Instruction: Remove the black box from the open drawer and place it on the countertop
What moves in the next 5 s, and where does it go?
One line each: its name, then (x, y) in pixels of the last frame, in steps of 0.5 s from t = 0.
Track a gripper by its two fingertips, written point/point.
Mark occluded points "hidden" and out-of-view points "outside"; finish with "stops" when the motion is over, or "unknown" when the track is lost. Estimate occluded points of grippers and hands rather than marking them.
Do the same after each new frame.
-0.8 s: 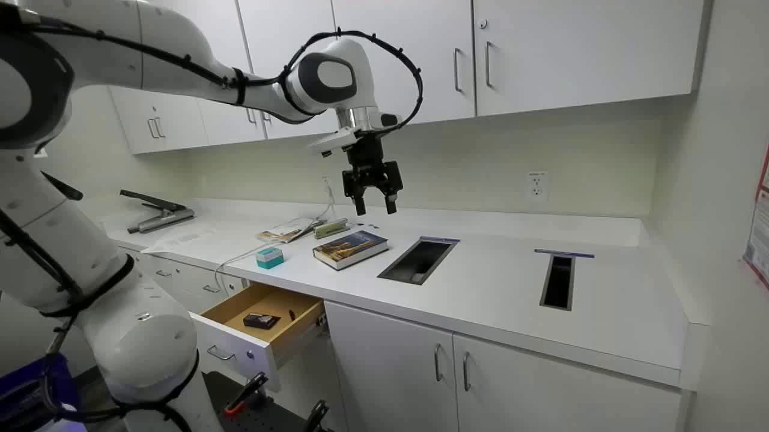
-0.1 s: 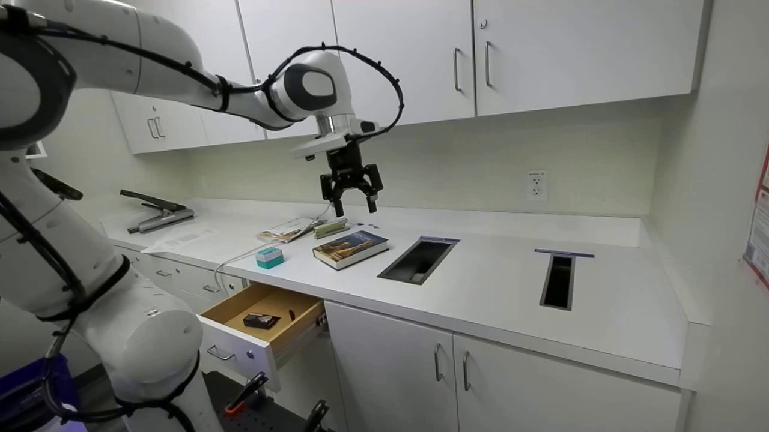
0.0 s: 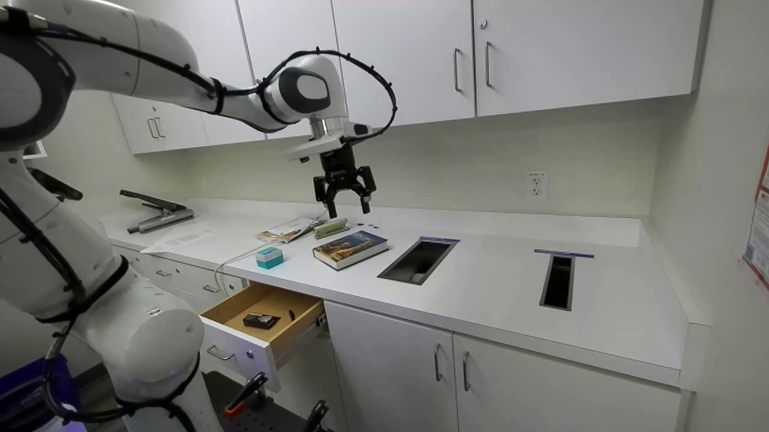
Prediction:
gripper: (365, 213)/(335, 218) (304, 224)/(273, 232) (299, 226)/(268, 235) (298, 229)/(268, 239) (277, 261)/(249, 271) (261, 285)/(239, 298) (257, 292)/(237, 306) (259, 295)/(240, 309) (263, 300)/(247, 316) (266, 306)/(251, 322) (266, 313)/(255, 325)

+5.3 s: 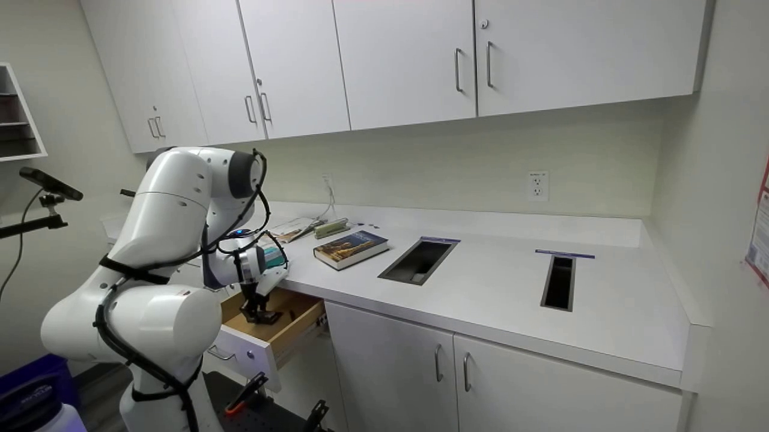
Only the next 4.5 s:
small black box: (264, 317) (261, 316) (249, 306) (251, 284) (273, 263) (288, 255) (291, 256) (294, 258) (300, 264) (300, 265)
gripper: (264, 314)/(257, 322) (261, 314)/(254, 321) (249, 306)/(240, 313) (253, 278)/(243, 286) (272, 253)/(262, 260) (293, 250)/(283, 256) (291, 255)/(281, 260) (299, 255)/(288, 259) (304, 262)/(290, 266) (297, 247)/(275, 255)

